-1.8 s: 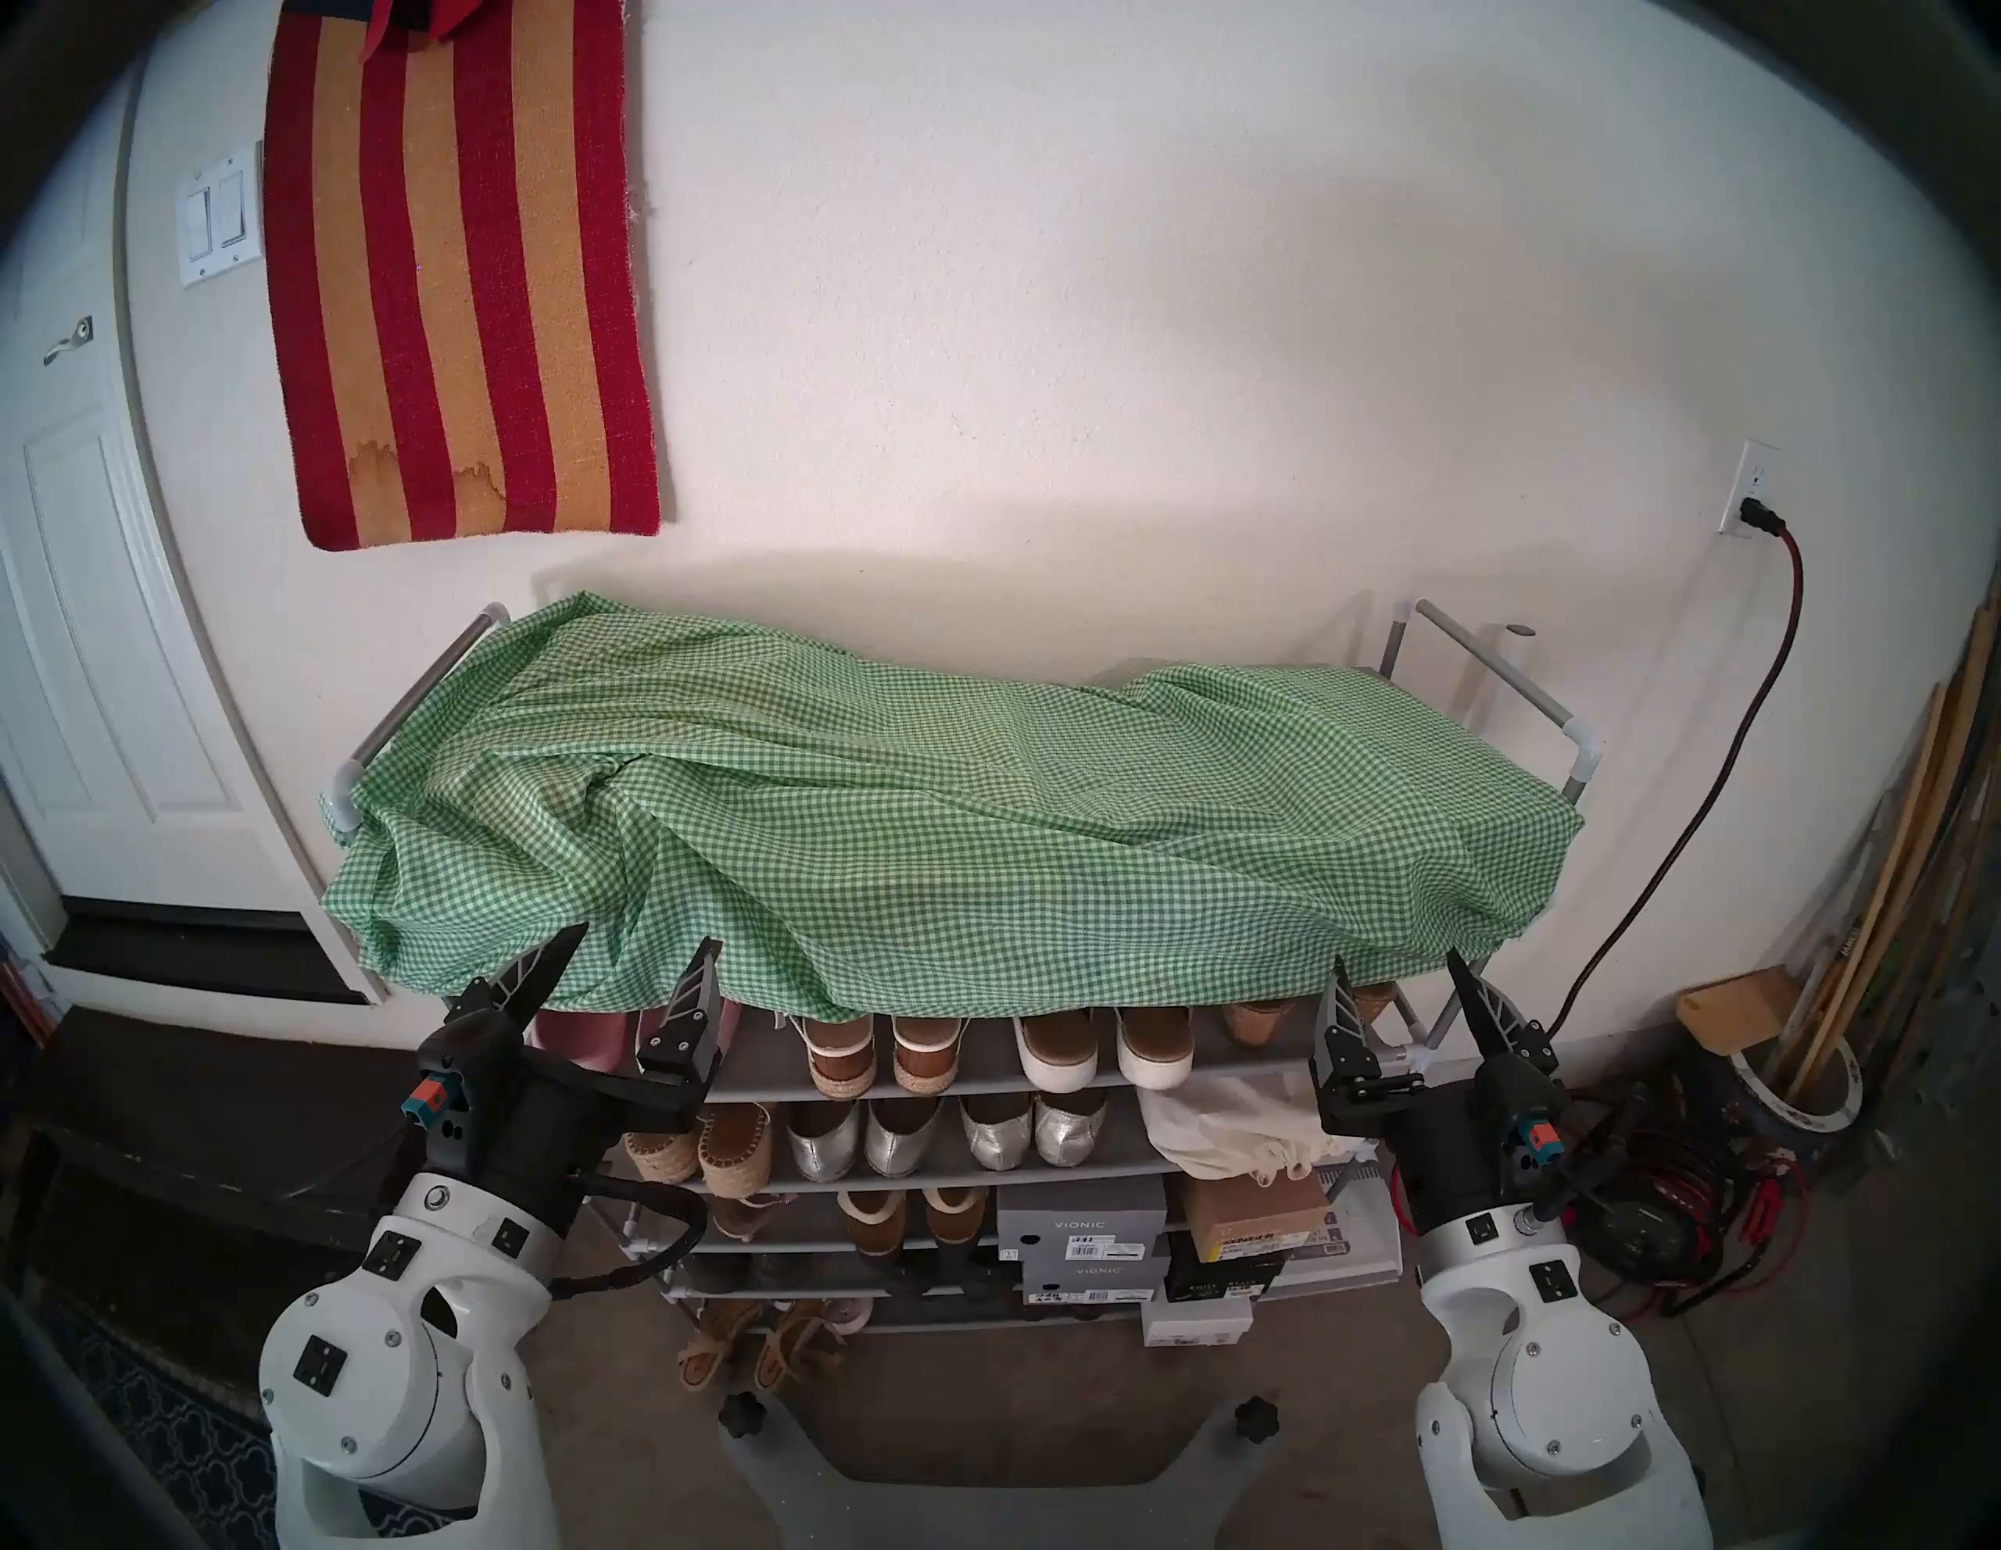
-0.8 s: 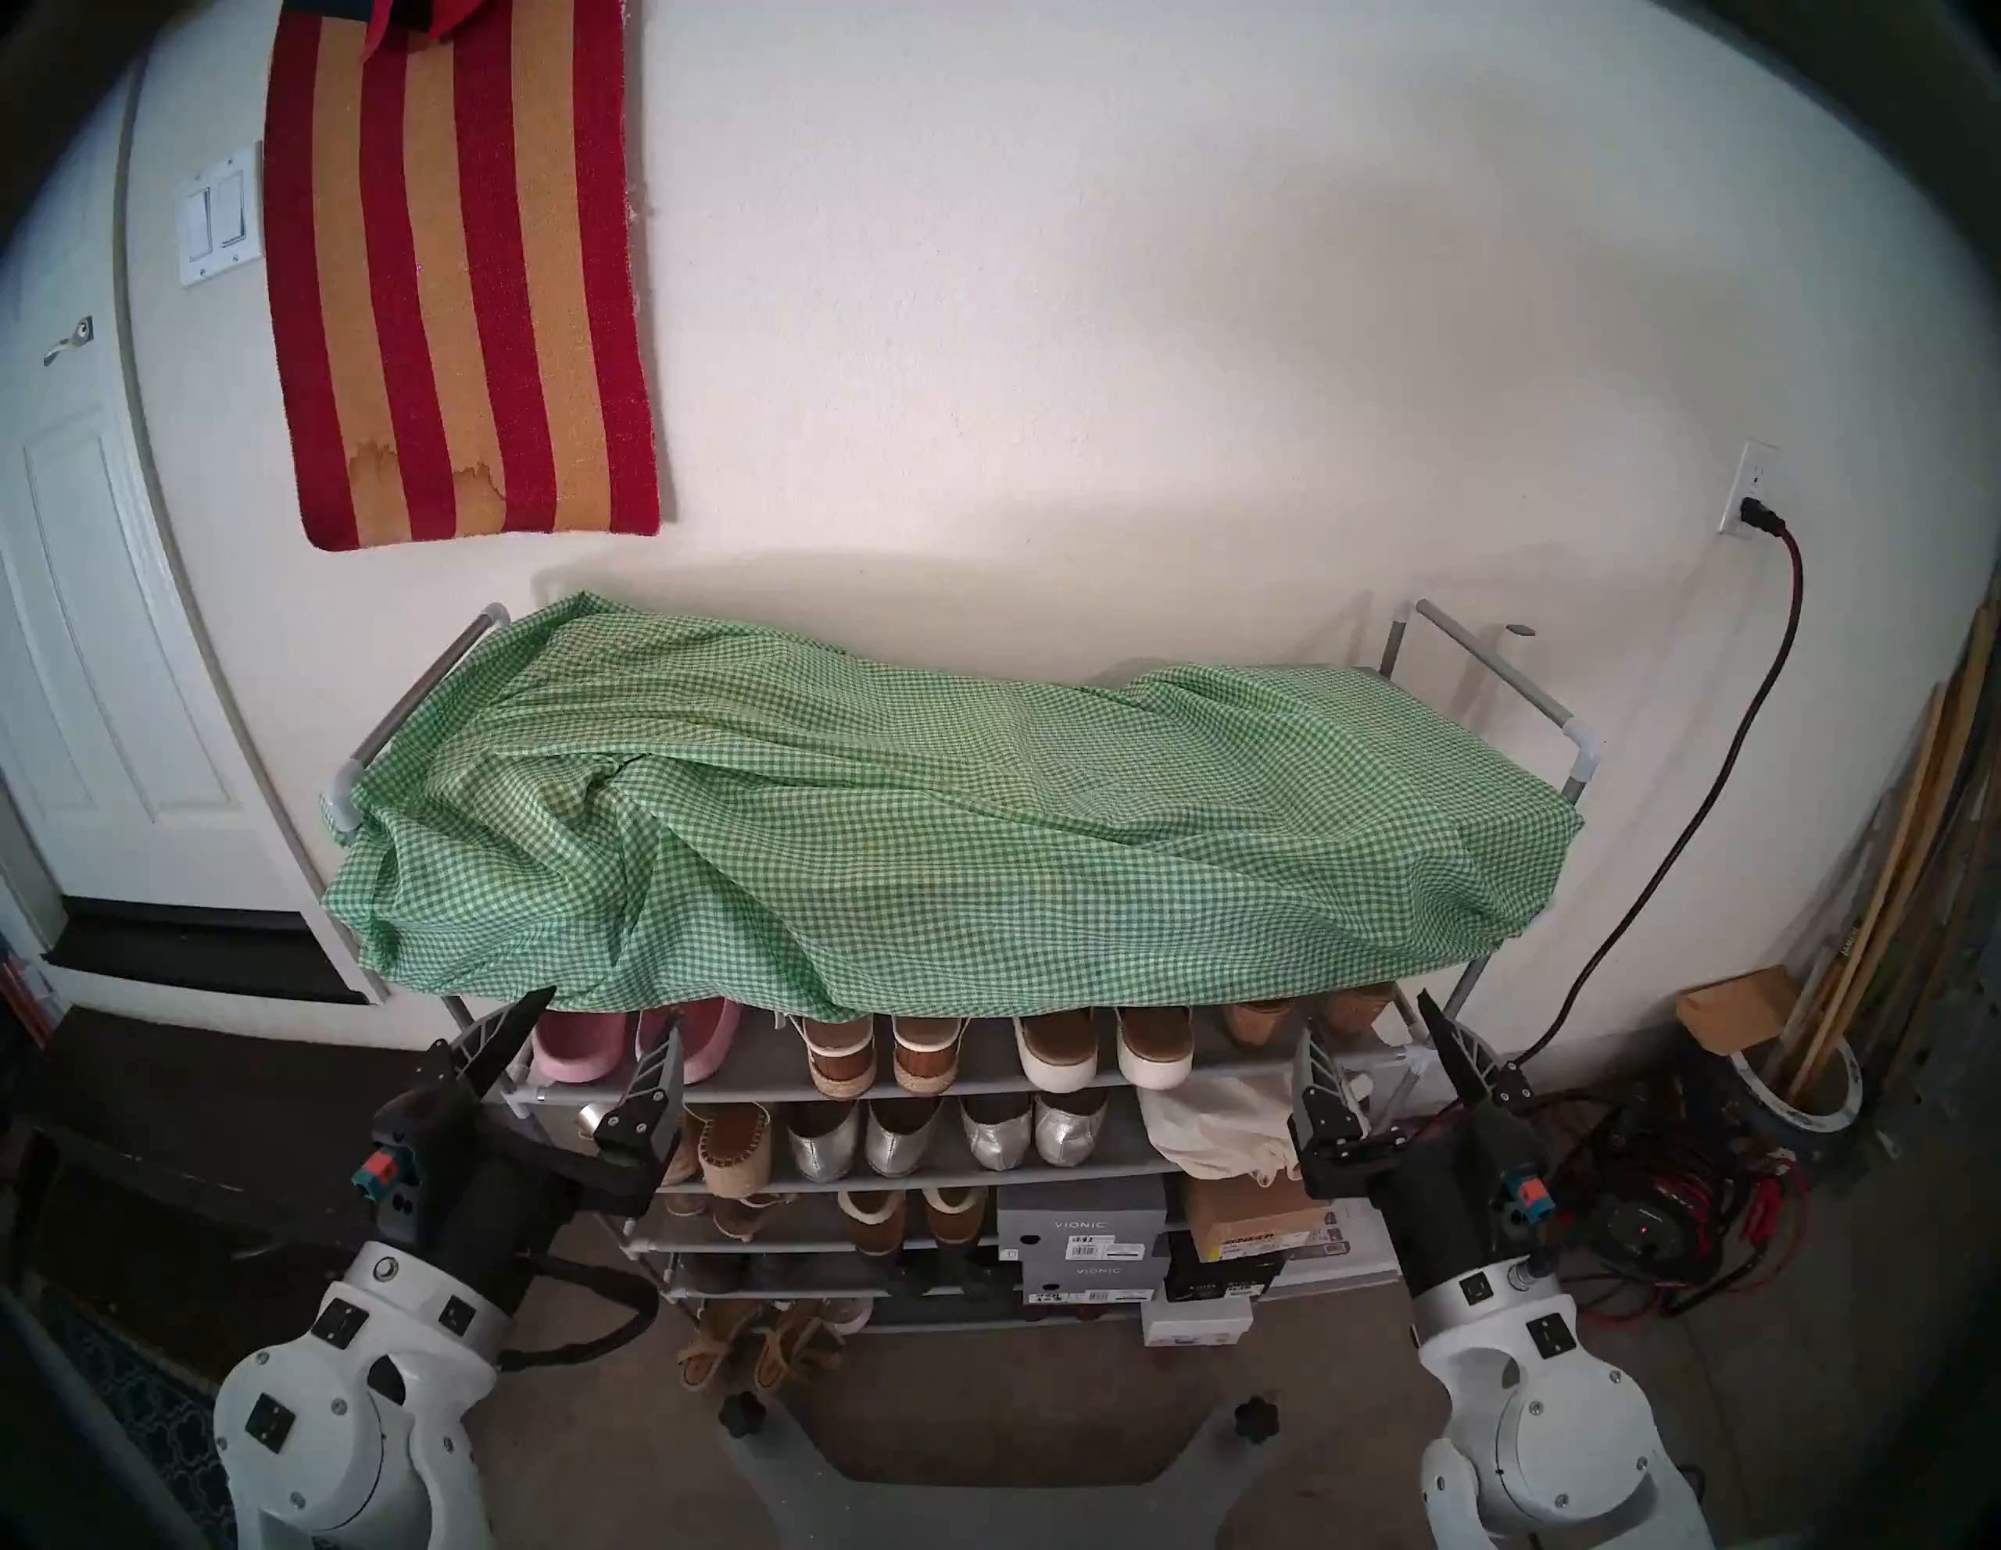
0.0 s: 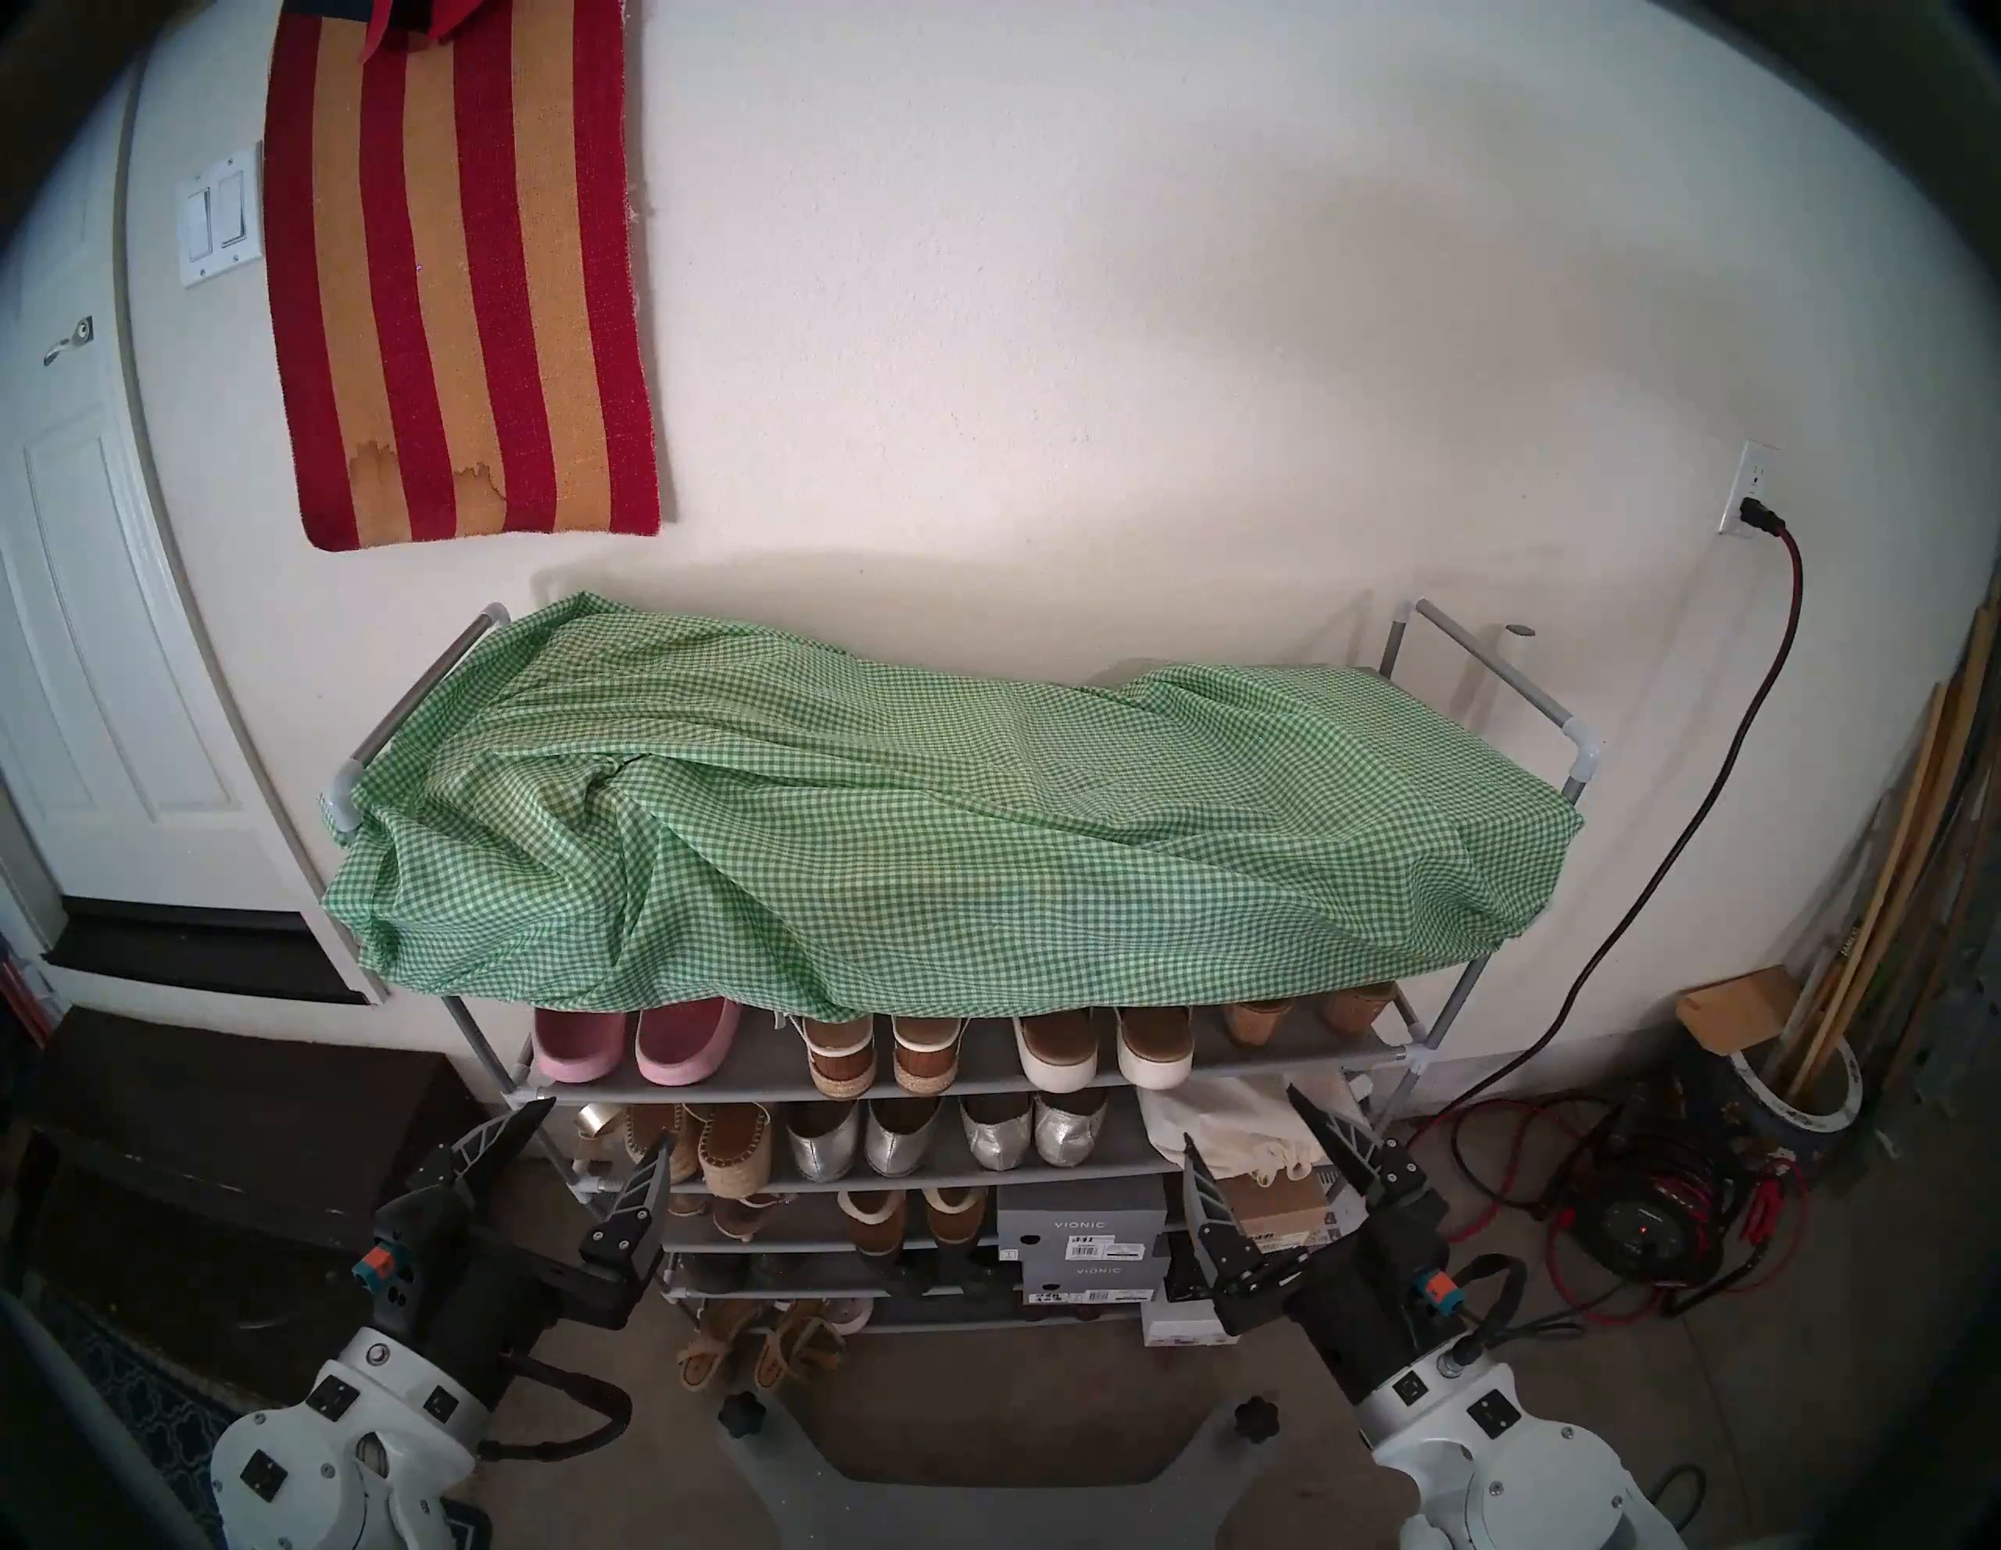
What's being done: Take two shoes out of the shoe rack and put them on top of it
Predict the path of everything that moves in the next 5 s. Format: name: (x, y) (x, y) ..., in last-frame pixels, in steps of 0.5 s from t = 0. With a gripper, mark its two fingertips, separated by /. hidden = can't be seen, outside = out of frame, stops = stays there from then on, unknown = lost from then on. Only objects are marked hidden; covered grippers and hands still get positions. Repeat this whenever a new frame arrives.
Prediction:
robot's left gripper: (555, 1101)/(666, 1129) (618, 1094)/(726, 1123) (637, 1079)/(740, 1105) (642, 1062)/(740, 1085) (608, 1035)/(702, 1048) (567, 1011)/(662, 1023) (581, 1014)/(674, 1022) (600, 1022)/(693, 1031) stops
robot's right gripper: (1286, 1097)/(1185, 1139) (1216, 1091)/(1119, 1137) (1153, 1058)/(1061, 1102) (1109, 1040)/(1020, 1082) (1085, 1008)/(997, 1044) (1094, 973)/(1006, 996) (1026, 1015)/(940, 1050) (987, 1015)/(901, 1051) (996, 991)/(912, 1026) (1007, 971)/(924, 1003) (1002, 959)/(920, 989)

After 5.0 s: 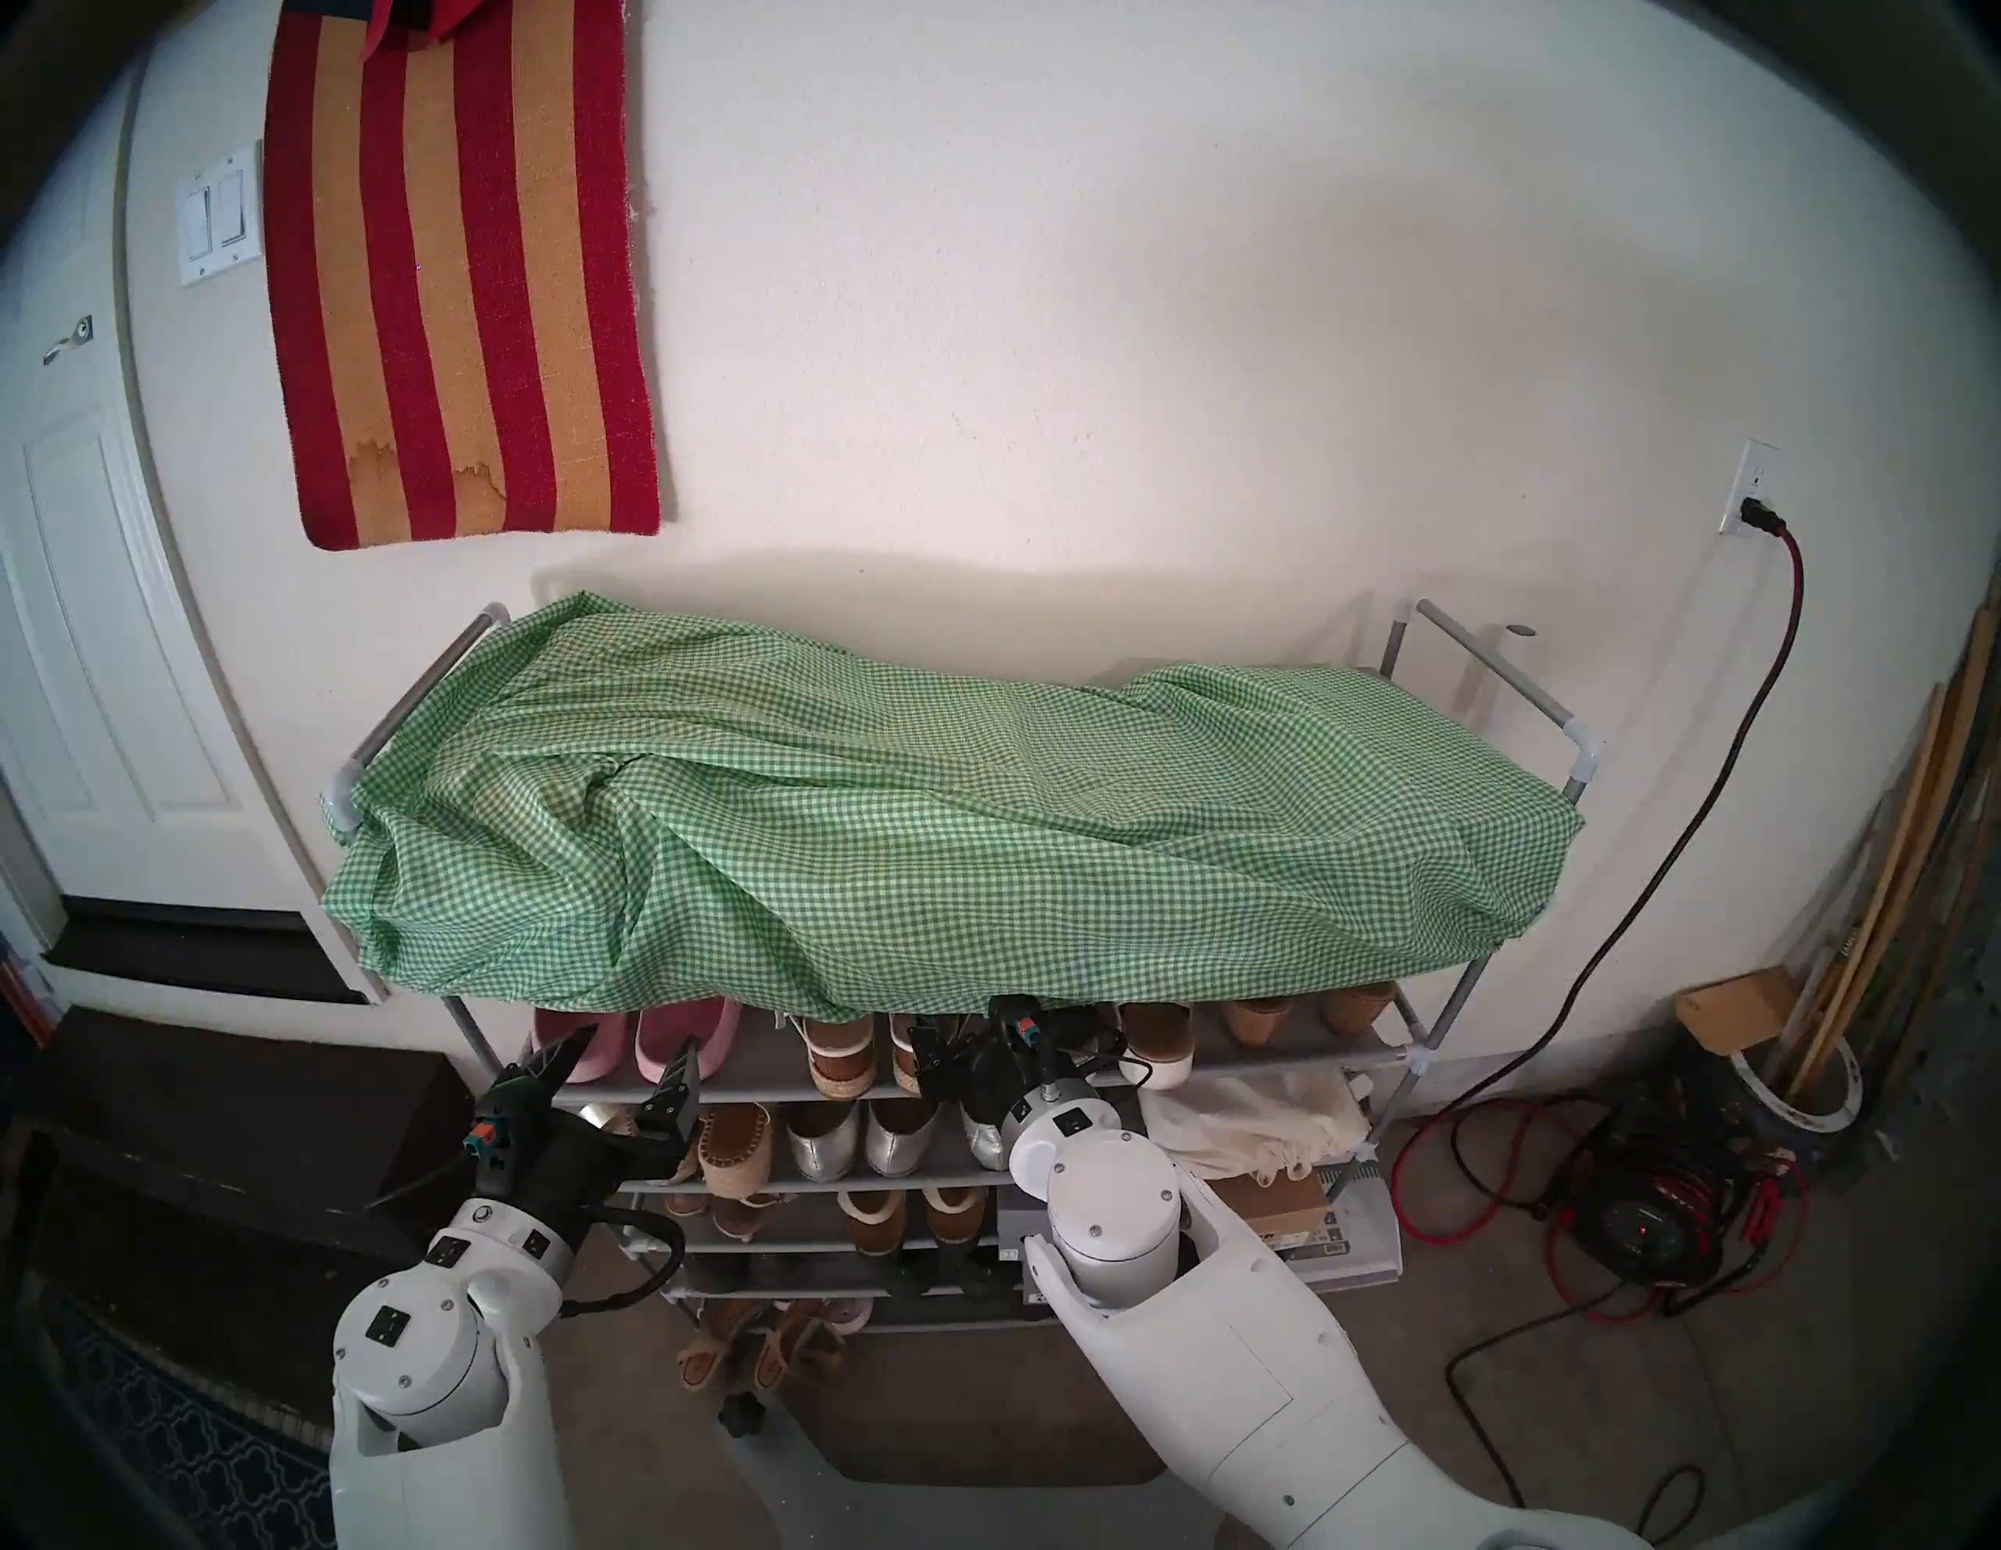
white strappy wedge sandal: (925, 1019) (928, 1021) (947, 1049) (980, 1088) (1025, 1126) (1076, 1162) (1127, 1199) (1151, 1217) stops
robot's left gripper: (595, 1025)/(689, 1032) (595, 1025)/(689, 1032) (595, 1025)/(688, 1032) (594, 1025)/(688, 1032) (594, 1025)/(688, 1032) (594, 1025)/(688, 1032) (594, 1025)/(688, 1033) (608, 1023)/(701, 1034) (678, 1015)/(769, 1047) (730, 1008)/(816, 1061) (743, 988)/(827, 1042)
robot's right gripper: (1003, 960)/(920, 990) (961, 972)/(958, 973) (969, 1006)/(967, 1007) (1016, 1029)/(1013, 1031) (1060, 1062)/(1057, 1064) (1151, 1088)/(1148, 1090) (1205, 1132)/(1201, 1134) (1205, 1149)/(1202, 1151) stops

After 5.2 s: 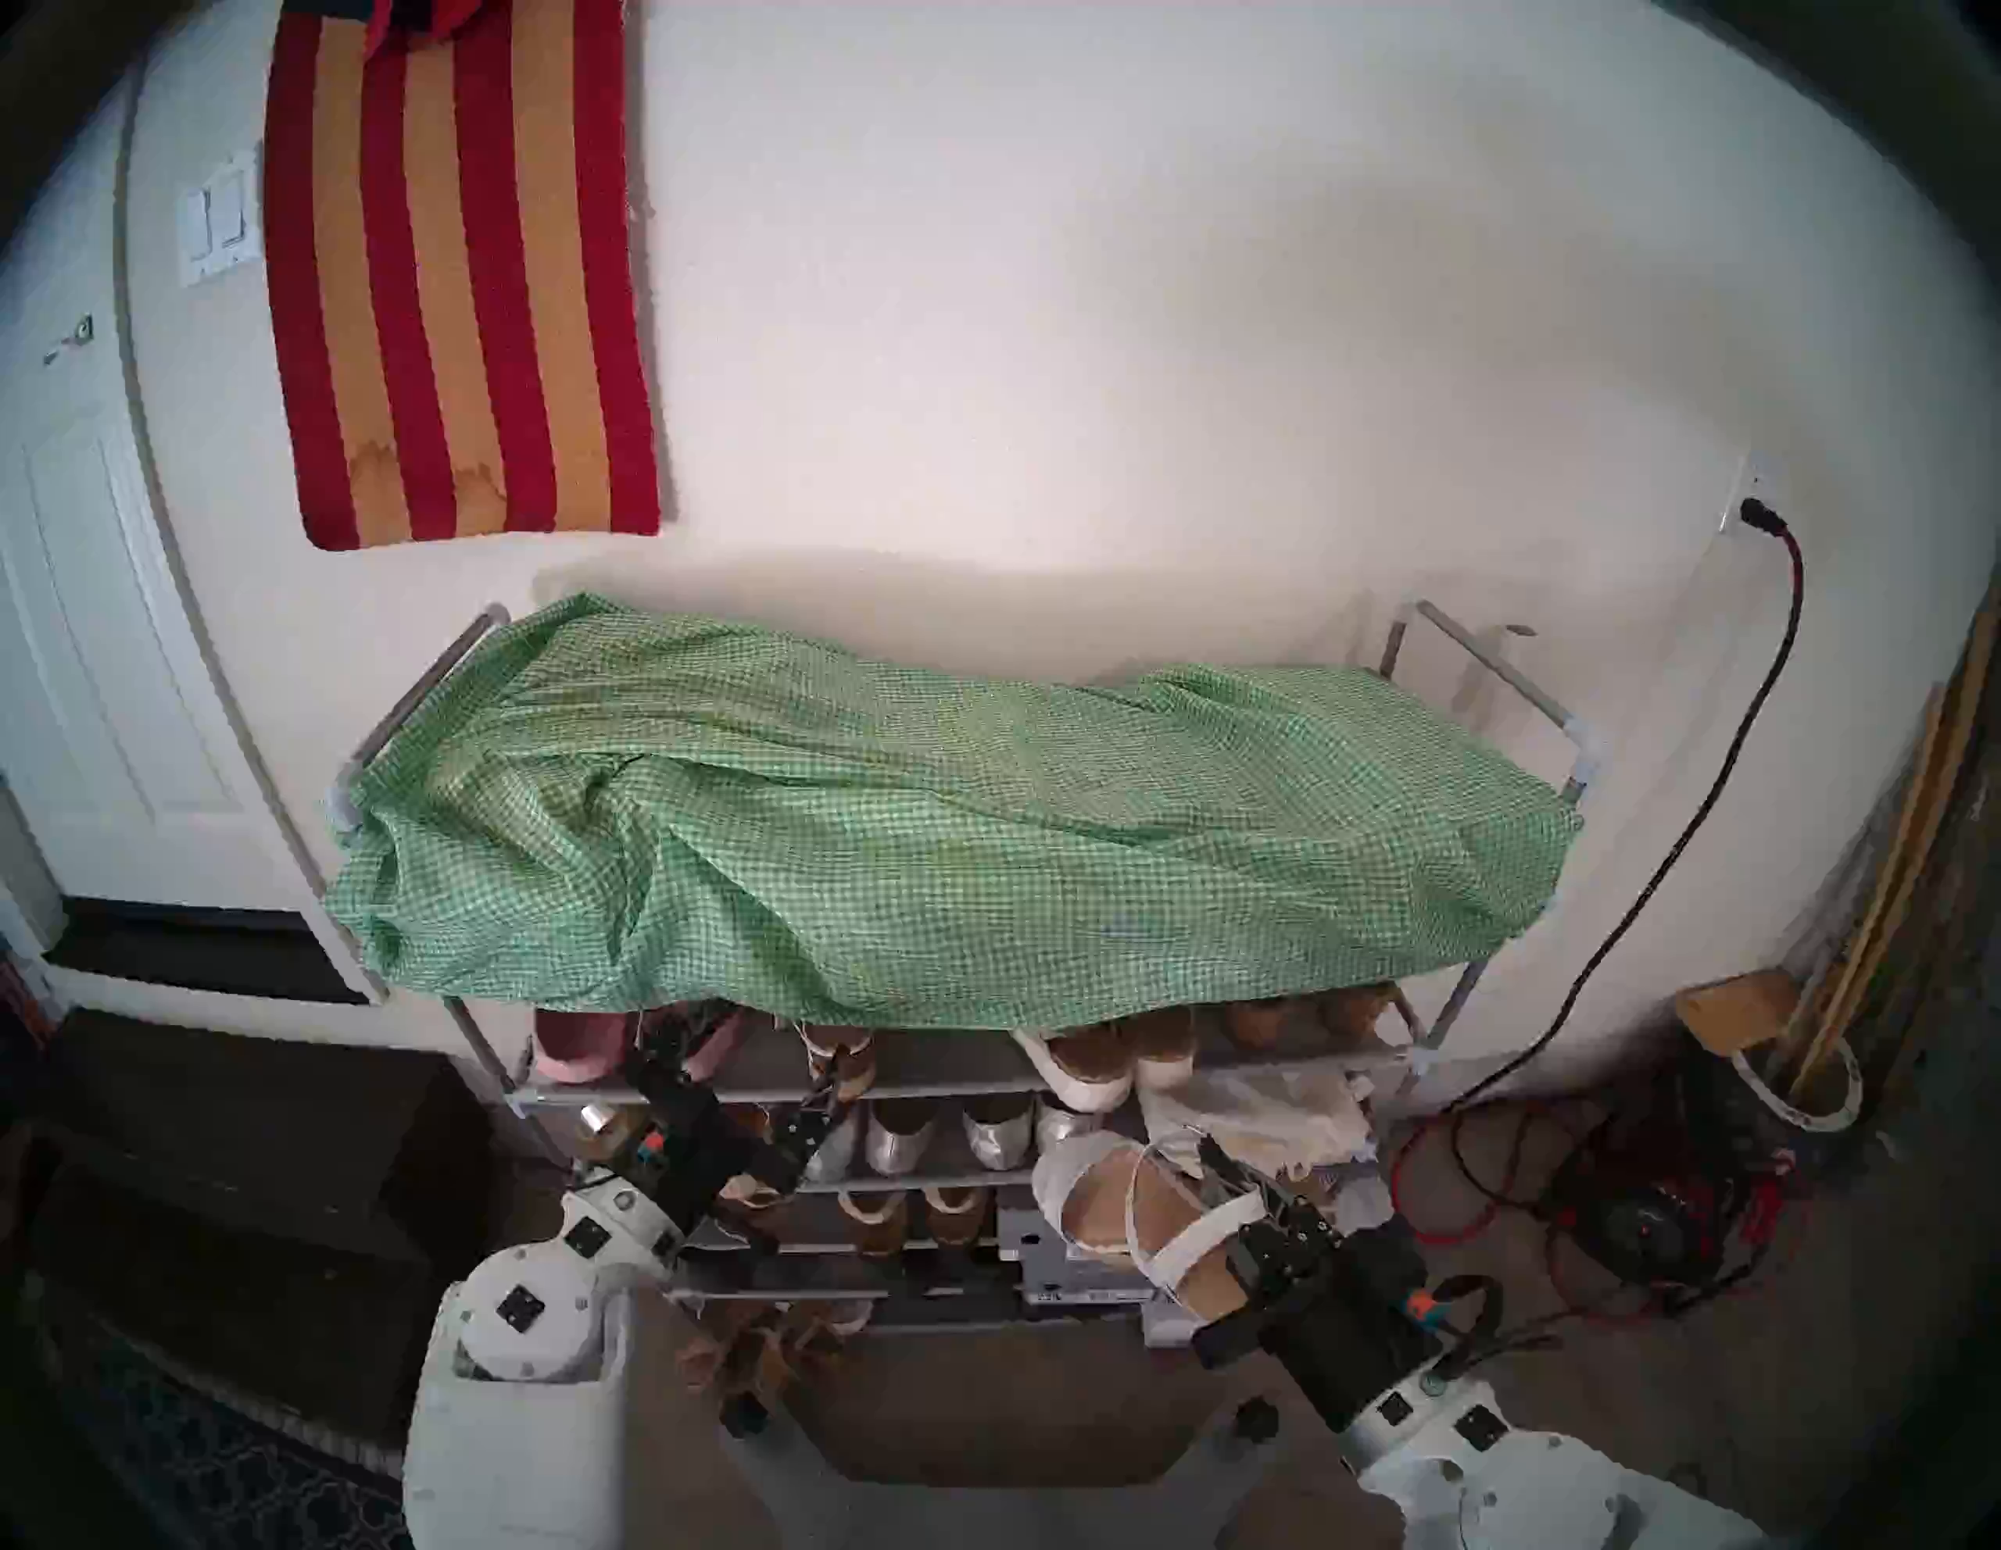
white strappy wedge sandal: (1151, 1219) (1151, 1219) (1151, 1219) (1151, 1219) (1151, 1219) (1151, 1219) (1152, 1219) (1167, 1211) (1200, 1191) (1252, 1112) (1307, 1019)
white strappy wedge sandal: (832, 1019) (832, 1019) (832, 1019) (831, 1019) (822, 1029) (786, 1070) (750, 1120) (707, 1171) (636, 1224) (572, 1148) (510, 1040)
robot's left gripper: (755, 986)/(838, 1041) (776, 976)/(854, 1031) (763, 950)/(841, 1001) (763, 943)/(840, 992) (808, 970)/(812, 972) (767, 995)/(771, 997) (730, 1053)/(734, 1055) (696, 1108)/(700, 1111) (613, 1122)/(616, 1125) (528, 1019)/(532, 1022) (441, 885)/(445, 888)
robot's right gripper: (1205, 1149)/(1202, 1150) (1206, 1148)/(1202, 1150) (1205, 1148)/(1202, 1150) (1206, 1148)/(1202, 1149) (1205, 1148)/(1202, 1149) (1205, 1147)/(1202, 1149) (1205, 1146)/(1201, 1148) (1218, 1146)/(1215, 1148) (1263, 1116)/(1260, 1118) (1330, 1044)/(1326, 1046) (1415, 916)/(1411, 919)

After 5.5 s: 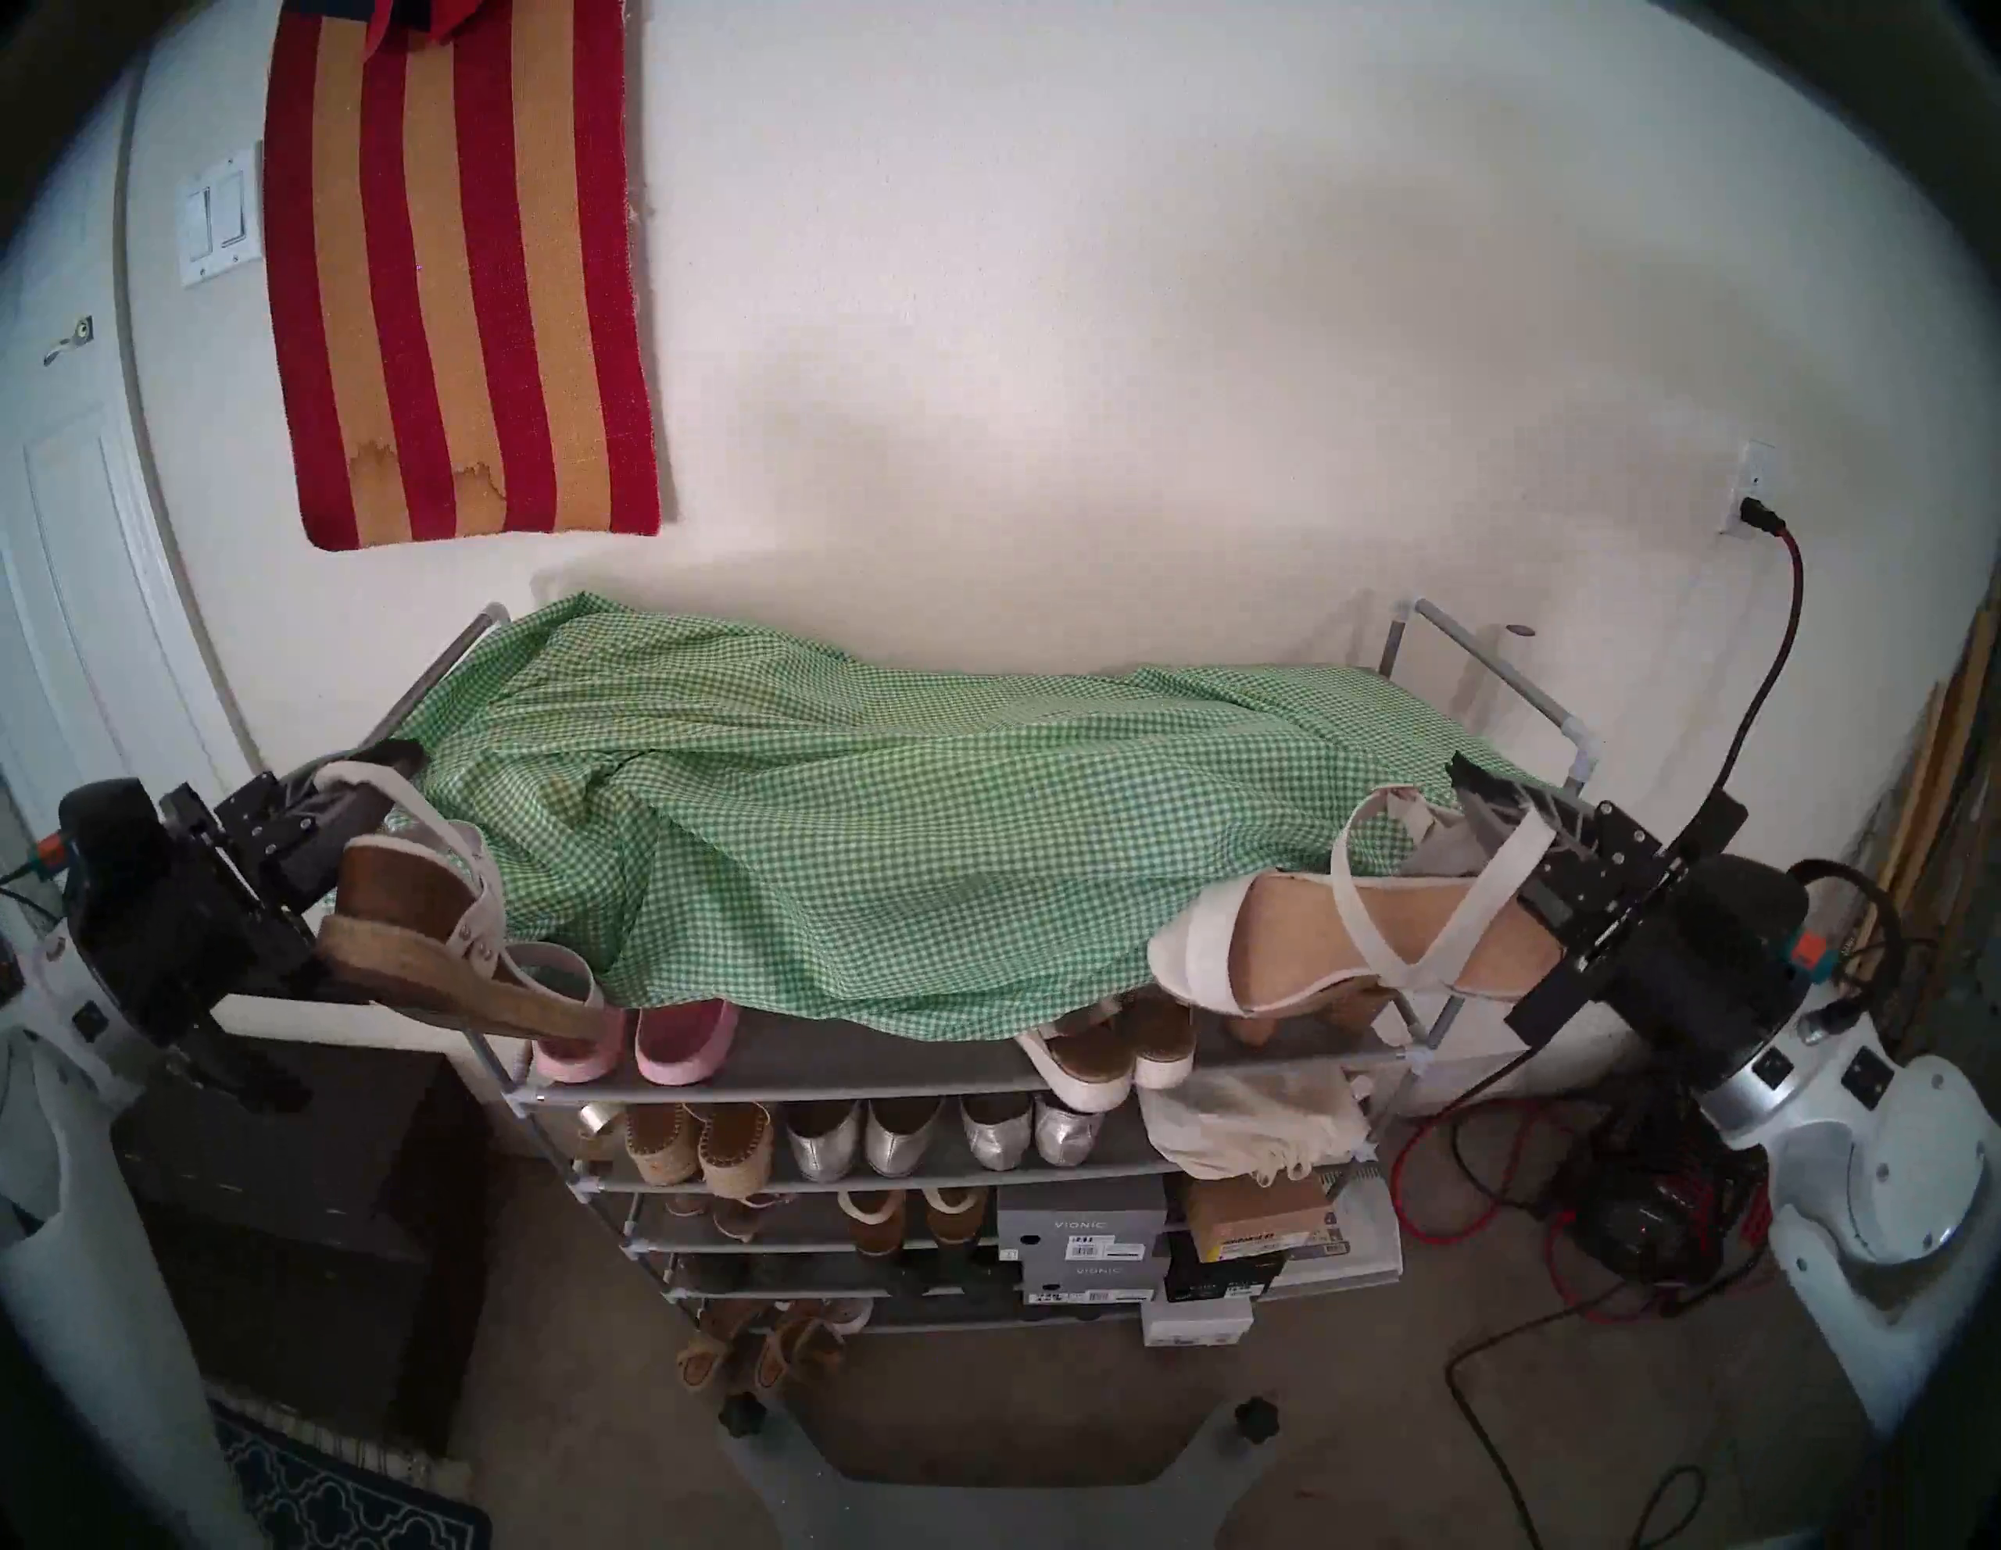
white strappy wedge sandal: (1363, 925) (1341, 850) (1357, 788) (1369, 734) (1359, 715) (1349, 695) (1363, 643) (1385, 620) (1391, 655) (1390, 680) (1387, 688)
white strappy wedge sandal: (447, 931) (425, 875) (410, 794) (406, 684) (418, 572) (430, 460) (527, 429) (663, 471) (739, 516) (757, 547) (759, 574)
robot's left gripper: (403, 746)/(407, 749) (398, 659)/(402, 662) (400, 559)/(404, 562) (413, 426)/(416, 428) (413, 313)/(416, 315) (413, 205)/(416, 205) (522, 187)/(525, 188) (670, 269)/(674, 270) (745, 340)/(749, 341) (774, 395)/(778, 397) (745, 404)/(749, 406)
robot's right gripper: (1465, 770)/(1461, 774) (1469, 657)/(1465, 661) (1458, 575)/(1455, 579) (1449, 513)/(1446, 516) (1435, 489)/(1431, 493) (1401, 474)/(1398, 478) (1409, 408)/(1406, 412) (1446, 370)/(1442, 374) (1427, 452)/(1424, 455) (1419, 488)/(1416, 491) (1415, 489)/(1412, 492)

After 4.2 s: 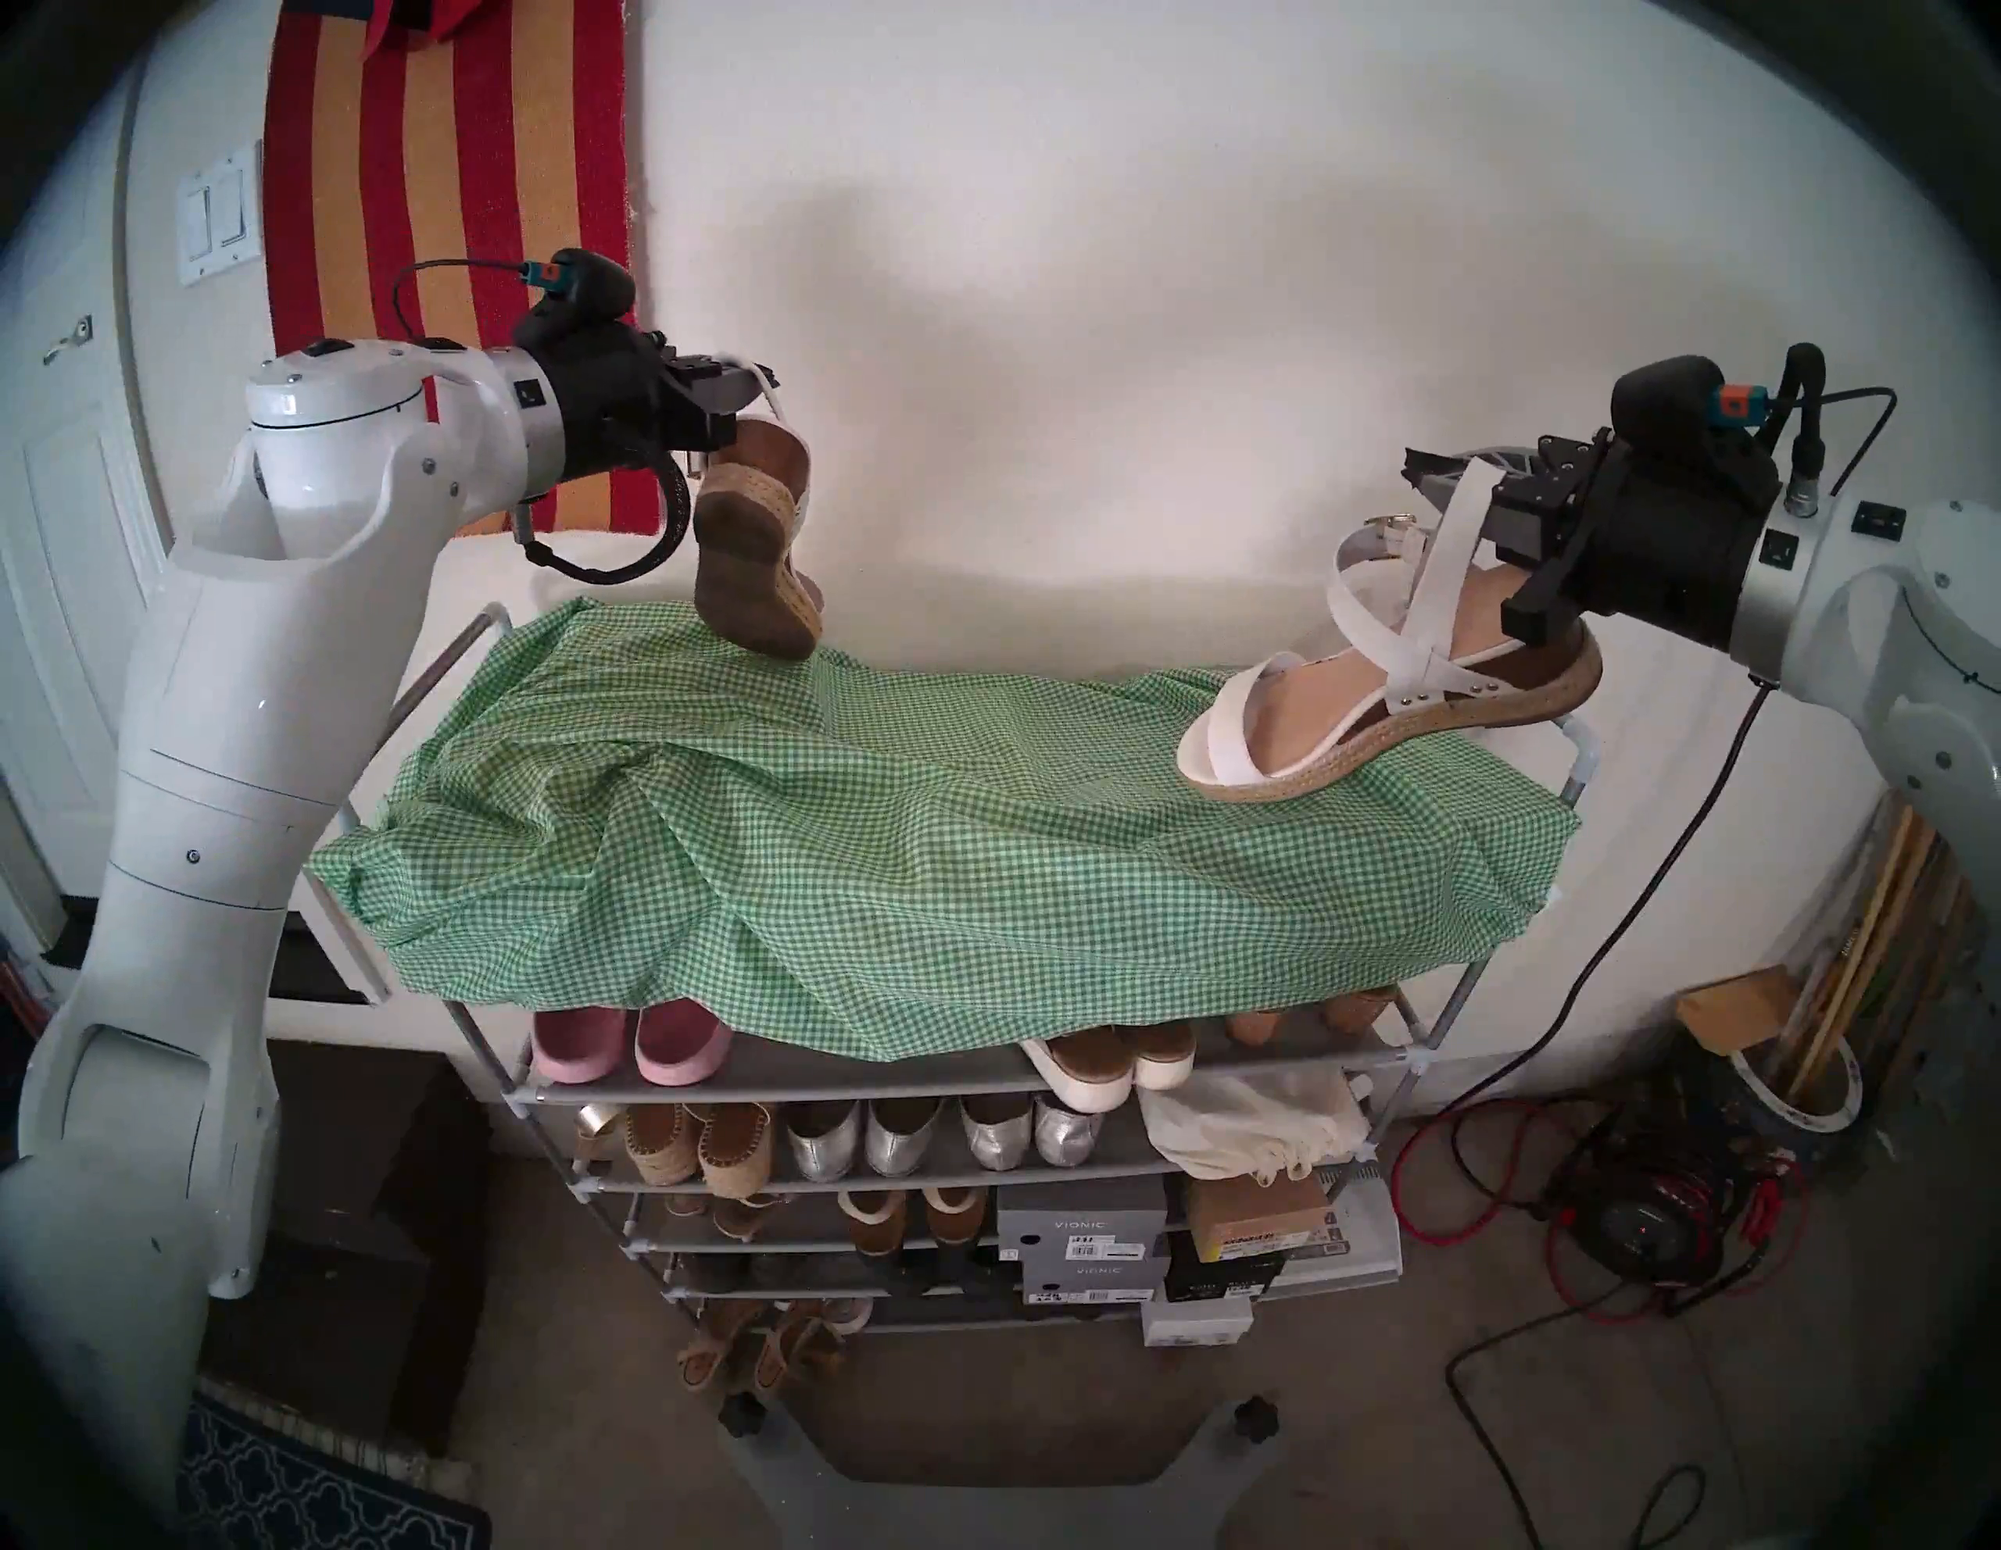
white strappy wedge sandal: (1391, 675) (1389, 683) (1387, 692) (1389, 696) (1397, 694) (1397, 700) (1392, 706) (1383, 715) (1375, 720) stops
white strappy wedge sandal: (757, 531) (758, 558) (759, 584) (754, 610) (738, 634) (735, 666) (737, 729) (754, 797) (764, 824) stops
robot's left gripper: (760, 360)/(763, 361) (768, 406)/(771, 408) (736, 417)/(740, 419) (715, 447)/(765, 490) (712, 470)/(755, 519) (706, 496)/(740, 550) (693, 569)/(724, 646) (654, 705)/(681, 780) (627, 748)/(648, 827) (575, 701)/(595, 786) (488, 529)/(516, 605)
robot's right gripper: (1425, 472)/(1422, 475) (1418, 488)/(1415, 491) (1413, 493)/(1410, 496) (1415, 495)/(1411, 498) (1422, 497)/(1419, 500) (1421, 509)/(1418, 512) (1416, 512)/(1413, 515) (1403, 530)/(1400, 534) (1406, 541)/(1403, 544) (1400, 544)/(1397, 547) (1389, 542)/(1386, 545)

